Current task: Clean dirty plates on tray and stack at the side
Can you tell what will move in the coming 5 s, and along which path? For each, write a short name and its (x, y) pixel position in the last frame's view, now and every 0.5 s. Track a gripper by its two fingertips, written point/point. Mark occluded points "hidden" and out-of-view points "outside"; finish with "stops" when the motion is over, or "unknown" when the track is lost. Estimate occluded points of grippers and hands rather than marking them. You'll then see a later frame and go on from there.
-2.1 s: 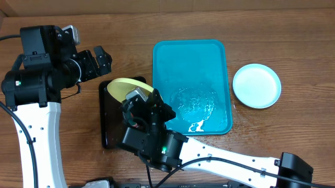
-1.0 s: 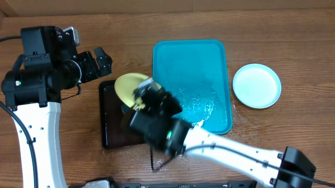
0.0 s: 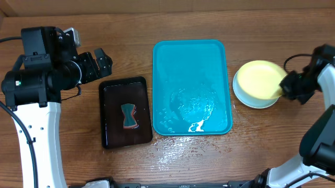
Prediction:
yellow plate: (262, 80) (257, 86) stops
robot's left gripper: (83, 72)/(110, 61) (83, 71)/(110, 61) (83, 73)/(110, 62) (84, 75)/(111, 64) (107, 80)/(138, 81) (130, 72)/(161, 79) (136, 72)/(165, 79) (139, 74)/(166, 81) stops
robot's right gripper: (280, 95)/(280, 95) (255, 83)/(264, 89) (170, 95)/(180, 90) (162, 106)/(173, 97) (188, 73)/(209, 68) (204, 68)/(234, 58) (203, 71)/(233, 62) (250, 80)/(281, 78) (243, 103)/(271, 101) (241, 105)/(268, 102) (239, 107)/(265, 105)

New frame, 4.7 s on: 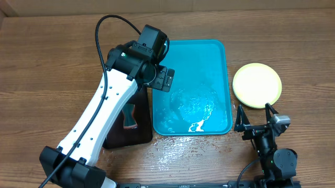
robot's left gripper: (139, 74)/(166, 81) (139, 74)/(166, 81) (139, 74)/(166, 81) (105, 48)/(140, 52) (75, 89)/(109, 88) (81, 108)/(112, 106) (90, 112)/(117, 110) stops

